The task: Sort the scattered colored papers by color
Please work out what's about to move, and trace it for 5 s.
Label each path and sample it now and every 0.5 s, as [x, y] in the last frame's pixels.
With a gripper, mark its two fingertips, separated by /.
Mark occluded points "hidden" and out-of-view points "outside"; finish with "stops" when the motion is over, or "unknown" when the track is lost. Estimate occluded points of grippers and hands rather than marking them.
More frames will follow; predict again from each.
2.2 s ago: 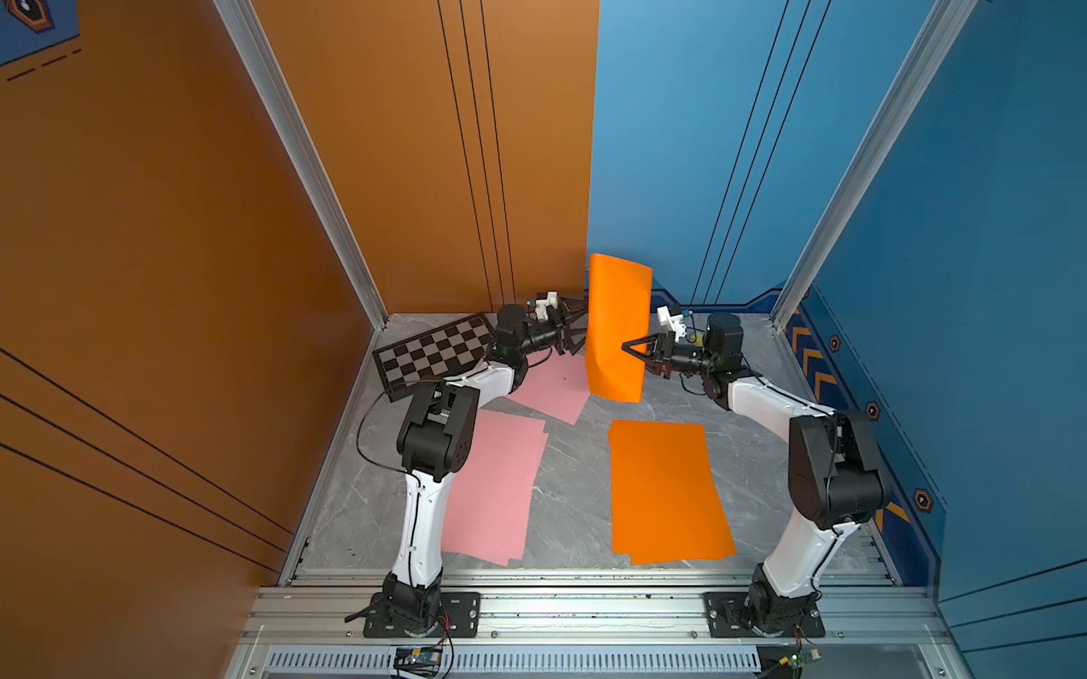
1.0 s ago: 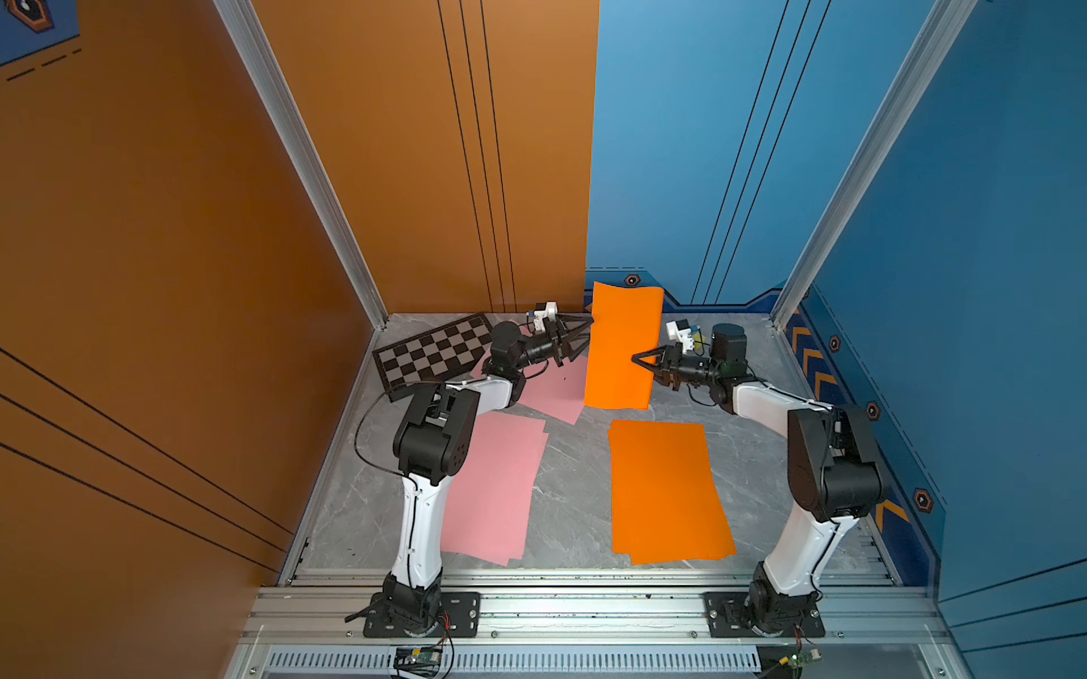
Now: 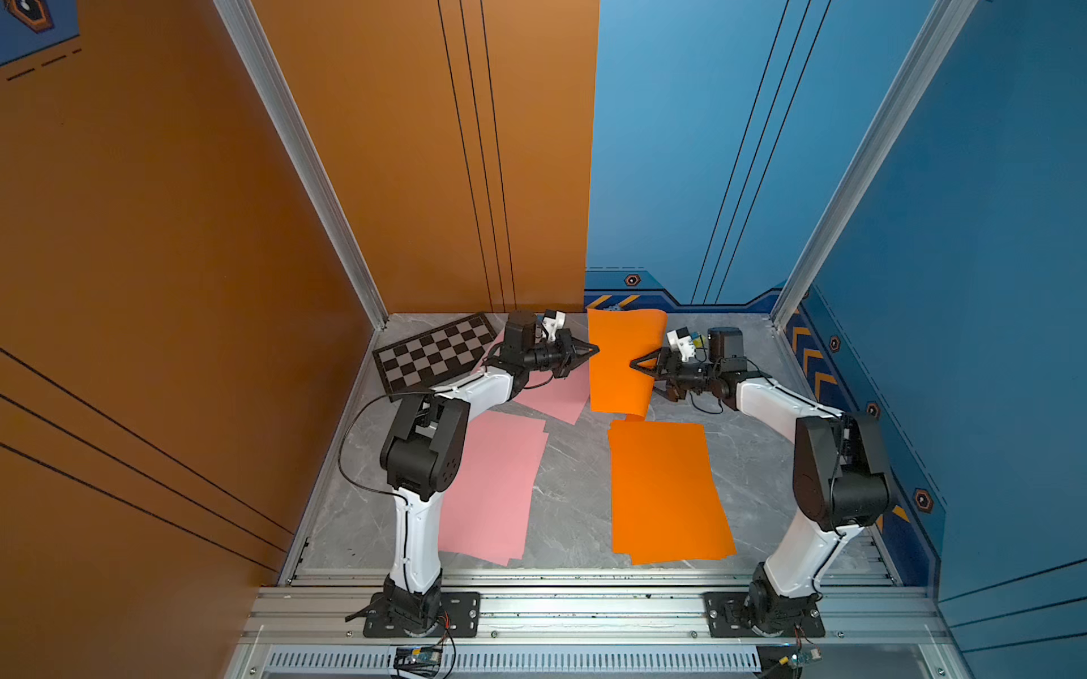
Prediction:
orange paper sheet: [623, 360] [642, 355] [660, 414] [669, 463] [671, 484] stops
robot's left gripper: [599, 351]/[599, 350] [638, 359]/[639, 358] [672, 394]/[673, 394] [631, 456]/[632, 455] [634, 459]/[635, 459] [614, 461]/[647, 444] [536, 416]/[572, 398] [488, 414]/[517, 387] [481, 392]/[503, 368] [481, 391]/[500, 371] [495, 375]/[495, 374]
robot's right gripper: [632, 364]/[643, 382] [703, 365]/[730, 392] [753, 359]/[781, 392] [737, 369]/[765, 401] [722, 375]/[751, 405] [705, 381]/[734, 409] [649, 380]/[680, 399] [601, 355]/[626, 371] [588, 343]/[609, 360] [601, 343]/[623, 361] [609, 349]/[631, 367]

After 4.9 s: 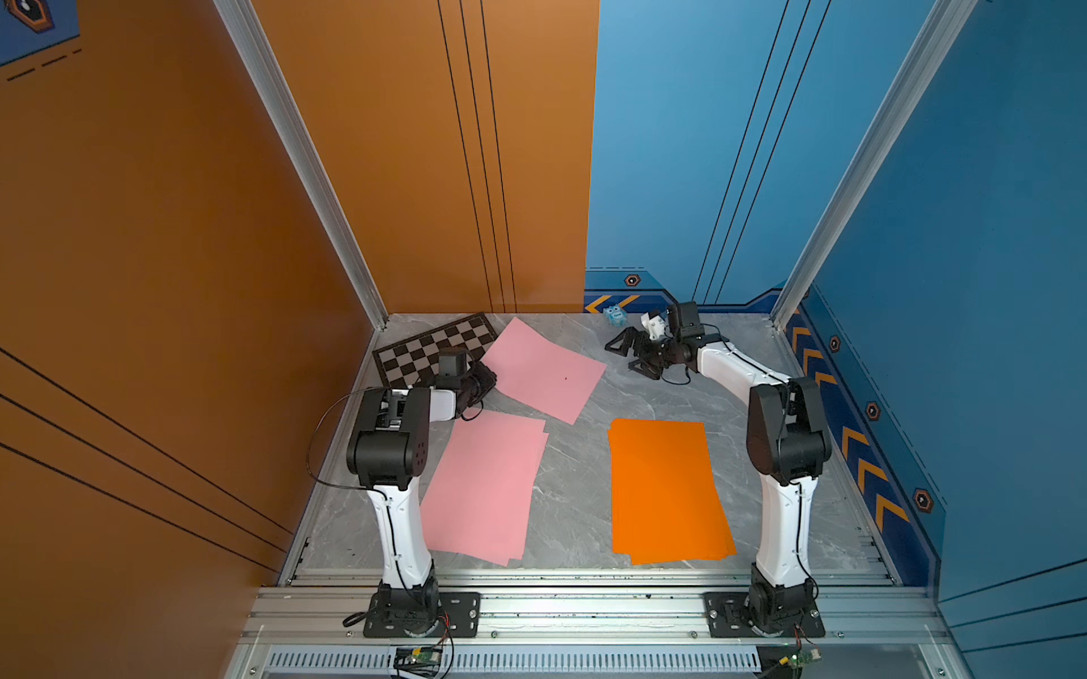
pink paper sheet: [543, 370] [558, 367] [574, 315] [635, 356] [690, 418] [685, 453] [668, 463] [645, 426] [627, 404] [613, 399] [595, 396]
robot's left gripper: [492, 378]/[495, 375] [523, 355]/[524, 354] [576, 305]/[577, 305] [651, 344]/[651, 345] [677, 392]/[677, 393] [647, 433]/[648, 433] [632, 421]/[633, 421] [646, 381]/[646, 381] [627, 383]/[627, 383] [583, 356]/[584, 356] [561, 349]/[562, 348]
robot's right gripper: [607, 347]/[629, 365] [633, 354]/[655, 374] [657, 361]/[681, 380] [698, 369]/[722, 393] [745, 373]/[770, 404] [744, 380]/[769, 412] [736, 385]/[761, 417] [686, 405]/[704, 425] [676, 368]/[685, 367] [663, 358]/[657, 353] [657, 354]/[652, 352]

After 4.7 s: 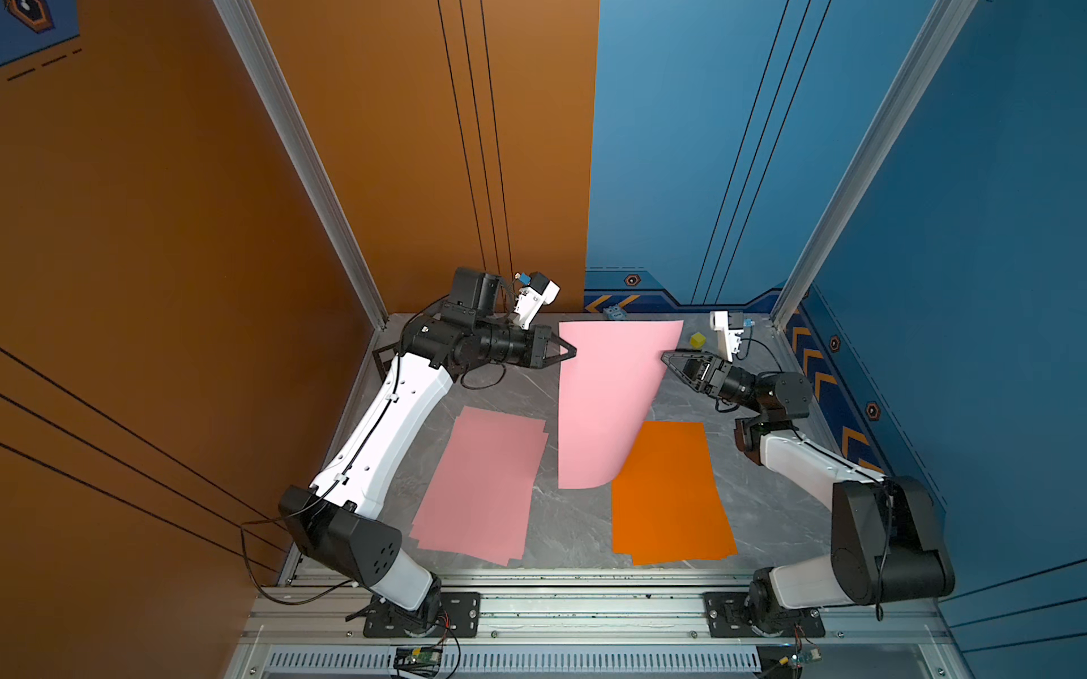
pink paper sheet: [608, 397] [588, 396] [584, 402] [603, 401] [598, 396] [583, 388] [584, 382] [584, 382] [556, 388] [510, 401] [475, 443]
robot's left gripper: [574, 353]/[575, 353] [554, 348]/[555, 348] [554, 354]/[555, 354] [579, 354]/[580, 354] [548, 337]/[548, 337] [555, 342]/[556, 342] [556, 342]/[556, 341] [548, 338]/[549, 338] [485, 349]/[512, 331] [398, 380]/[429, 349] [369, 392]/[397, 355]
robot's right gripper: [663, 356]/[657, 352] [651, 355]/[649, 354] [626, 369]/[634, 365] [638, 364]/[643, 369] [651, 350]/[640, 353] [638, 355]/[627, 355] [633, 359]/[630, 360] [629, 361]/[629, 361] [599, 373]/[599, 373] [512, 406]/[513, 405] [497, 412]/[497, 412]

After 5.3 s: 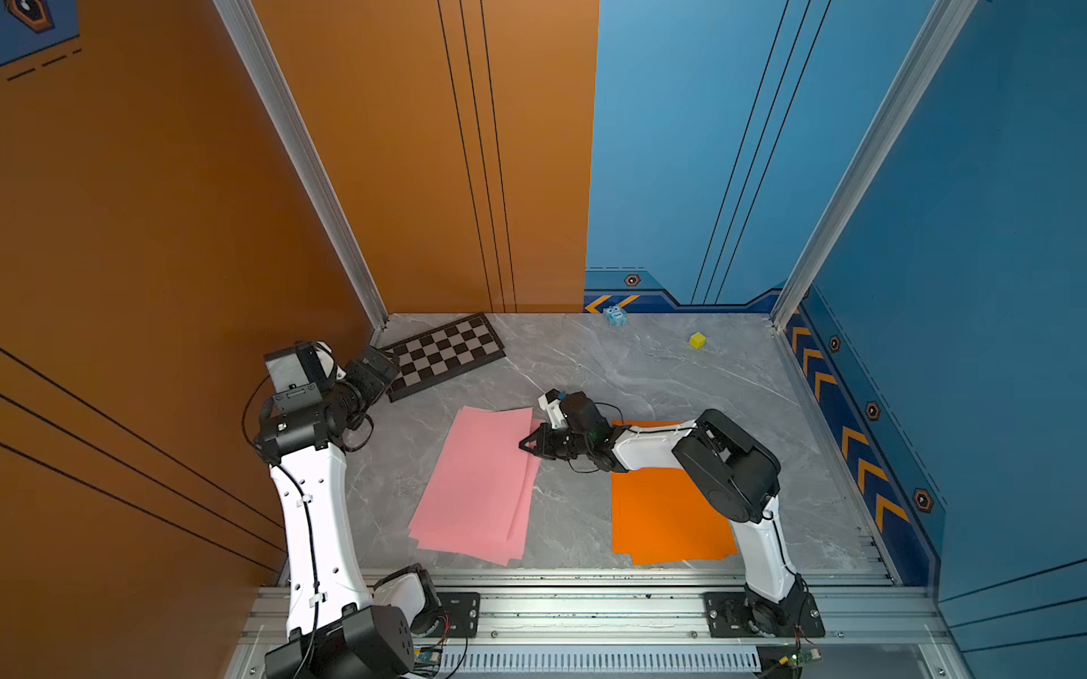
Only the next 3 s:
robot's left gripper: [369, 395]/[396, 358] [379, 393]/[406, 357] [409, 400]/[445, 374] [395, 419]/[435, 405] [413, 417]/[453, 409] [427, 424]/[467, 421] [421, 416]/[463, 412]
robot's right gripper: [520, 445]/[521, 445] [516, 443]/[535, 449] [600, 374]/[632, 381] [726, 419]/[769, 433] [731, 412]/[772, 426] [708, 400]/[750, 407] [707, 403]/[749, 409]

